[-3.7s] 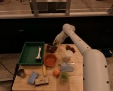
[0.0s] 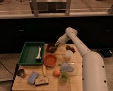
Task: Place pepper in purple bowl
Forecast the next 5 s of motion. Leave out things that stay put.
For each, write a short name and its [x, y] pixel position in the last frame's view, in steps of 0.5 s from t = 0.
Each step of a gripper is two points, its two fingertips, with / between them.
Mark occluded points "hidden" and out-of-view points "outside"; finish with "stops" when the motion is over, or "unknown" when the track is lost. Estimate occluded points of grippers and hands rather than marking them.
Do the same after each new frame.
robot gripper: [55, 45]/[57, 47] [55, 45]/[57, 47] [55, 45]/[57, 47] [53, 44]/[58, 48] [51, 42]/[60, 49] stops

